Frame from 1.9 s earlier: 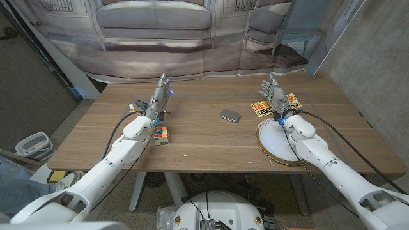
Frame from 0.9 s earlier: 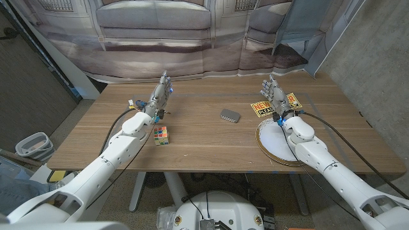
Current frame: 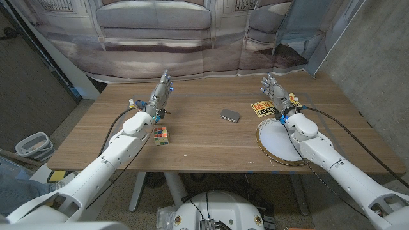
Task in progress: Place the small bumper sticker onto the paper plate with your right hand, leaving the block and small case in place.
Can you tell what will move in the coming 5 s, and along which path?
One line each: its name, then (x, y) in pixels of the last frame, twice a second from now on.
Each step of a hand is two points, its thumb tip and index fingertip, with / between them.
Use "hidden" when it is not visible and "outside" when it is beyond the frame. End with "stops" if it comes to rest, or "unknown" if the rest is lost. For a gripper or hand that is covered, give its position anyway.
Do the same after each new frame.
right robot hand: (268, 73)/(263, 79) (267, 73)/(263, 78) (268, 73)/(265, 77) (268, 73)/(267, 76) (267, 73)/(268, 76) (266, 73)/(269, 75) (265, 73)/(270, 74) (264, 75)/(270, 74) (263, 77)/(270, 75) stops

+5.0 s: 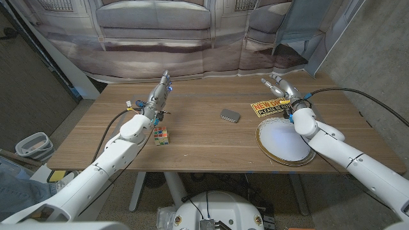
right robot hand: (261, 79)/(270, 75) (261, 81)/(270, 75) (261, 83)/(271, 76) (260, 84)/(271, 76) (261, 87)/(271, 78) (261, 90)/(270, 79) (262, 92)/(270, 81) (263, 94)/(271, 82) (263, 95)/(271, 82) (263, 97)/(271, 85) (263, 99)/(272, 87)

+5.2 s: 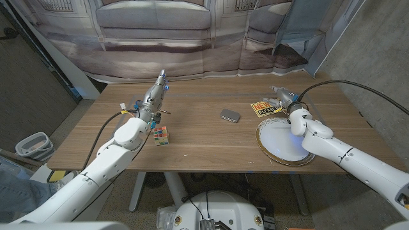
right robot hand: (263, 100)/(272, 88) (263, 101)/(272, 89) (263, 102)/(273, 90) (263, 103)/(273, 92) (263, 104)/(273, 93) (263, 105)/(273, 94) (264, 106)/(273, 94) (264, 107)/(274, 96) stops

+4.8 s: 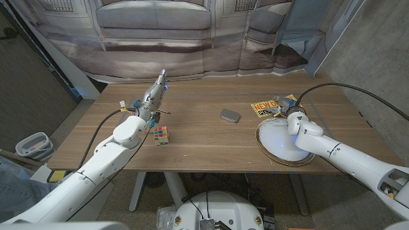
yellow bumper sticker: (276, 105) (275, 105) (274, 106) (273, 106) (273, 105) (273, 103) (274, 101) (273, 99) (272, 97) stops
right robot hand: (265, 109)/(273, 98) (267, 109)/(273, 98) (268, 108)/(273, 98) (269, 107)/(273, 98) (269, 106)/(272, 98) (269, 104)/(271, 96) (270, 101)/(272, 94) (269, 100)/(272, 92) (269, 99)/(271, 90) stops

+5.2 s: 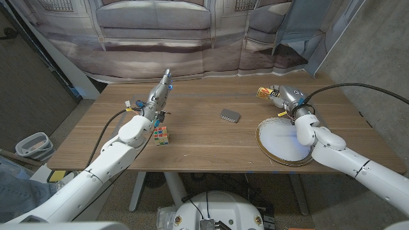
yellow bumper sticker: (272, 94) (270, 94) (271, 94) (272, 95) (273, 97) (274, 98) (275, 99) (277, 100) (279, 102) (281, 104) (282, 107)
right robot hand: (269, 96)/(270, 88) (268, 98)/(268, 89) (269, 98)/(269, 89) (271, 99)/(270, 90) (272, 101)/(271, 92) (272, 102)/(271, 93) (273, 103)/(272, 94) (275, 105)/(273, 95) (277, 106)/(274, 97) (278, 109)/(276, 99) (280, 111)/(278, 102)

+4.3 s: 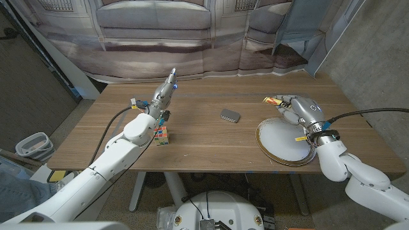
yellow bumper sticker: (280, 103) (282, 106) (283, 109) (283, 113) (283, 116) (282, 118) (281, 120) (281, 123) (281, 125) (282, 126) (282, 128)
right robot hand: (277, 107)/(275, 98) (279, 110)/(278, 101) (282, 113)/(280, 104) (282, 117)/(280, 107) (281, 120)/(279, 111) (281, 122)/(279, 113) (280, 124)/(278, 116) (281, 127)/(278, 118) (280, 129)/(279, 120) (280, 131)/(281, 122) (280, 133)/(282, 124)

